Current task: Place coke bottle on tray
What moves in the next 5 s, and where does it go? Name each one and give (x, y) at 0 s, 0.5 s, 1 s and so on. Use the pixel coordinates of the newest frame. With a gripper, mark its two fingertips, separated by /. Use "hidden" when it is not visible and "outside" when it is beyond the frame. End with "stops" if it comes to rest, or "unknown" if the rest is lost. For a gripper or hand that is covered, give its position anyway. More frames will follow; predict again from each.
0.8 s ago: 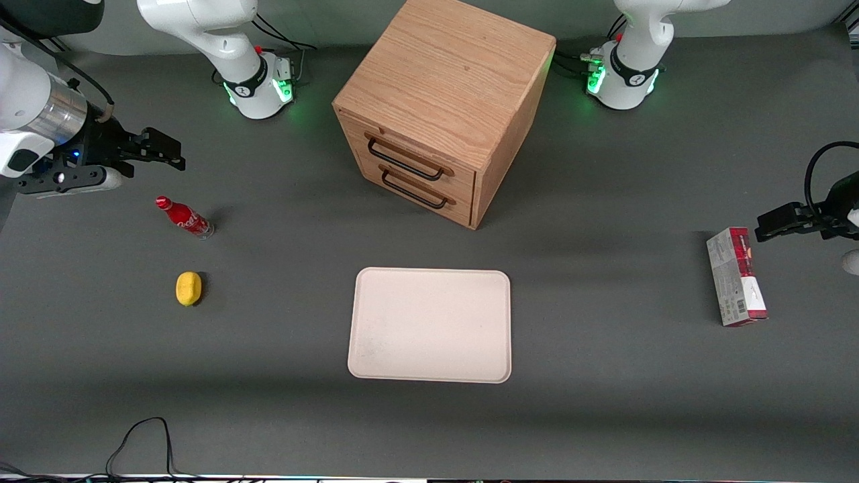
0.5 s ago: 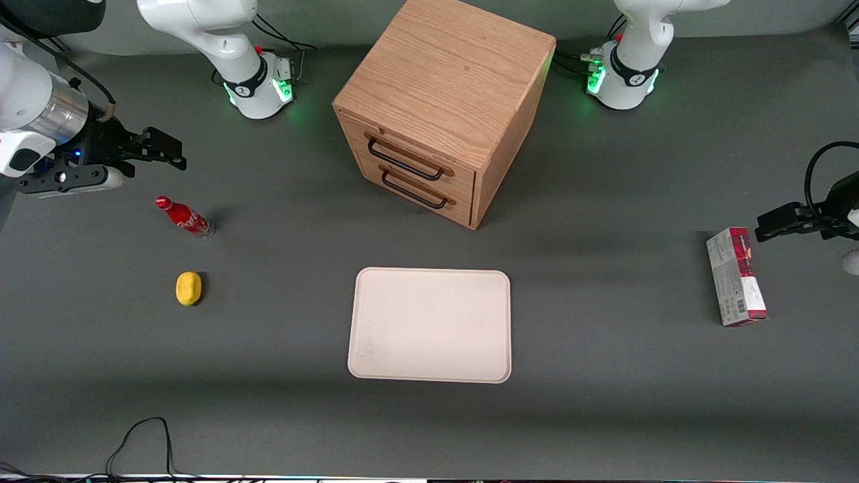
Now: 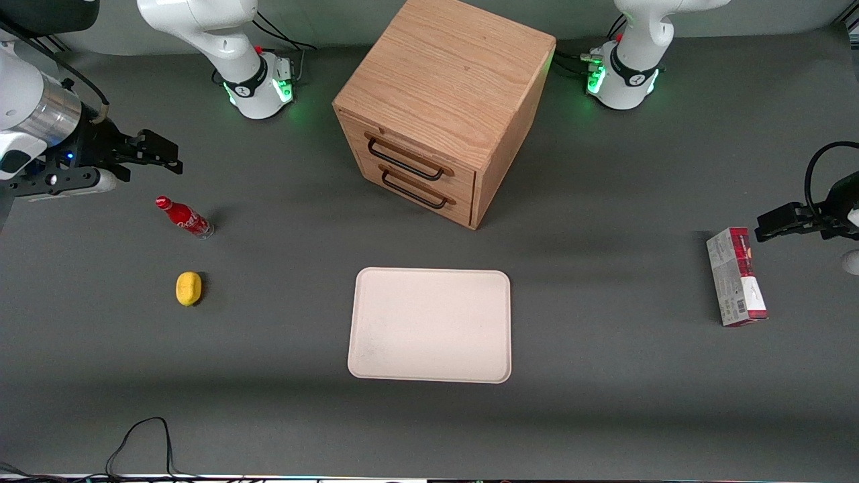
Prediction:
red coke bottle: (185, 217) (185, 217) (185, 217) (185, 217) (185, 217) (185, 217) (185, 217) (187, 218) (188, 219) (171, 216) (142, 223)
gripper: (132, 176)/(180, 169) (115, 175)/(162, 170) (59, 174)/(107, 168) (90, 180)/(135, 173) (132, 196)/(169, 190) (146, 200)/(180, 193) (153, 202)/(186, 195) (156, 203)/(186, 197) (167, 202)/(177, 200) (151, 201)/(162, 198) (112, 202)/(126, 199)

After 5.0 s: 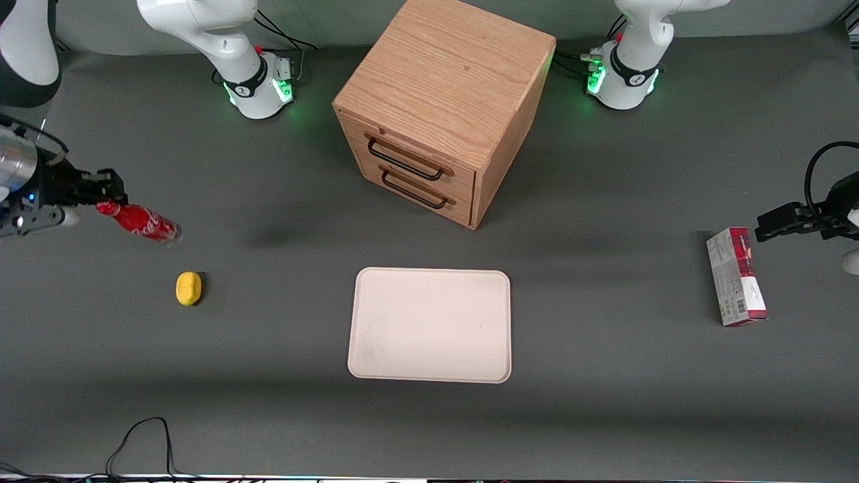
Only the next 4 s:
red coke bottle: (142, 223) (223, 265) (304, 307) (359, 327) (364, 341) stops
gripper: (112, 202)/(126, 199) (159, 246)/(174, 244) (285, 292)/(298, 292) (349, 314)/(362, 313) (352, 325)/(364, 325) (343, 329)/(373, 328) (311, 318)/(354, 318) (194, 258)/(239, 252) (145, 200)/(190, 191)

